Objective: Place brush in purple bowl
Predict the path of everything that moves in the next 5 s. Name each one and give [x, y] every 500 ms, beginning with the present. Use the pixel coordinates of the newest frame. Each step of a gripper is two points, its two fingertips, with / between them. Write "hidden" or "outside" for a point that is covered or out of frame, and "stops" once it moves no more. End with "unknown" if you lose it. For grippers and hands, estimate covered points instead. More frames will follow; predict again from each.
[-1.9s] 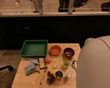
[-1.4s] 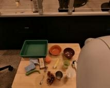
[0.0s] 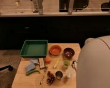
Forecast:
robot's right gripper: [89, 62]/[82, 71] [89, 62]/[82, 71] [89, 63]/[80, 70] [89, 65]/[78, 69] [90, 65]/[78, 68] [90, 65]/[78, 69] [89, 66]/[77, 69] [90, 67]/[79, 71] [94, 71]/[83, 75] [96, 74]/[85, 79] [94, 75]/[85, 82]

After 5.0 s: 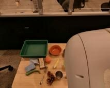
robot's right gripper: [94, 75]/[85, 82] [92, 75]/[83, 82] [90, 75]/[80, 82] [87, 74]/[78, 81] [86, 74]/[77, 81] [85, 74]/[76, 81] [84, 74]/[76, 80] [84, 74]/[75, 80] [83, 74]/[74, 81] [82, 75]/[75, 81] [79, 77]/[77, 78]

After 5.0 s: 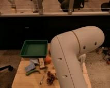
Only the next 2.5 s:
robot's right gripper: [79, 77]/[77, 78] [79, 77]/[78, 77] [79, 76]/[78, 77] [80, 74]/[80, 74] [81, 73]/[81, 73] [82, 72]/[82, 72]

